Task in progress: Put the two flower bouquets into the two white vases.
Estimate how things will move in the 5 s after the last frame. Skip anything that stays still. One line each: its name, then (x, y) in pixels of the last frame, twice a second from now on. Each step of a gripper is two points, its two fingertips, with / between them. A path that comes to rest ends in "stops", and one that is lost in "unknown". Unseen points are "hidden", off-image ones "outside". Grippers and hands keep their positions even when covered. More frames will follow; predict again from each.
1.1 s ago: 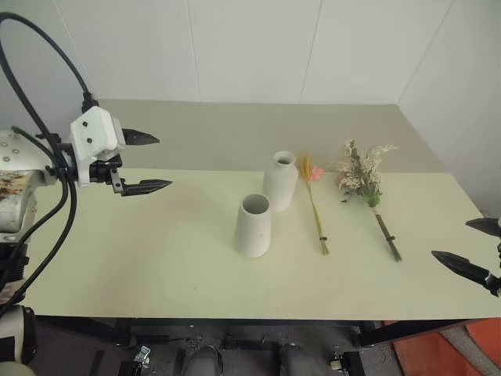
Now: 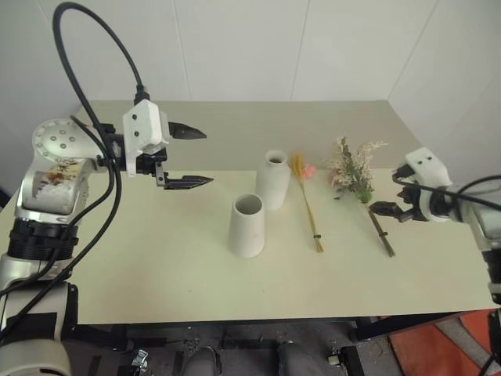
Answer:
mixed bouquet with cream sprigs and pink rose: (360, 185) (360, 141) (360, 86) (357, 34) (335, 42) (313, 50) (297, 70) (291, 83) (286, 96) (283, 102) (283, 102)
left gripper: (207, 136)/(214, 179) (203, 140)/(211, 181) (195, 142)/(204, 183) (187, 144)/(197, 184) (183, 148)/(194, 187) (179, 151)/(191, 191) stops
right gripper: (396, 194)/(369, 207) (378, 159)/(358, 168) (365, 117)/(354, 123) (345, 77)/(340, 79) (319, 85)/(313, 86) (293, 92)/(286, 93) (286, 118)/(276, 122) (303, 148)/(287, 157) (319, 177)/(298, 193) (318, 191)/(301, 206) (315, 198)/(307, 203)

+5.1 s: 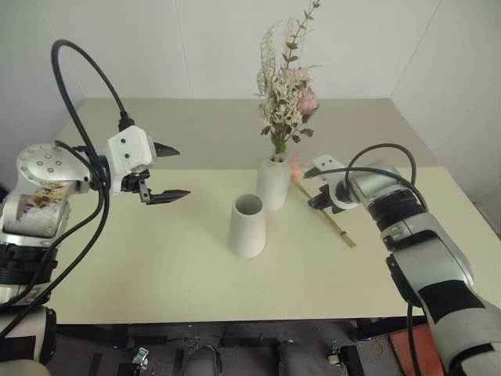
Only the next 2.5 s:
yellow wheat bouquet with pink flowers: (315, 199) (428, 94) (371, 67) (290, 76) (277, 112) (279, 155)
left gripper: (180, 154)/(191, 191) (180, 151)/(191, 189) (173, 153)/(184, 191) (161, 158)/(173, 197) (150, 163)/(164, 203) (151, 160)/(165, 200)
right gripper: (314, 199)/(308, 203) (399, 130)/(393, 134) (344, 105)/(337, 107) (272, 117)/(266, 118) (262, 159)/(253, 168) (268, 190)/(254, 209)

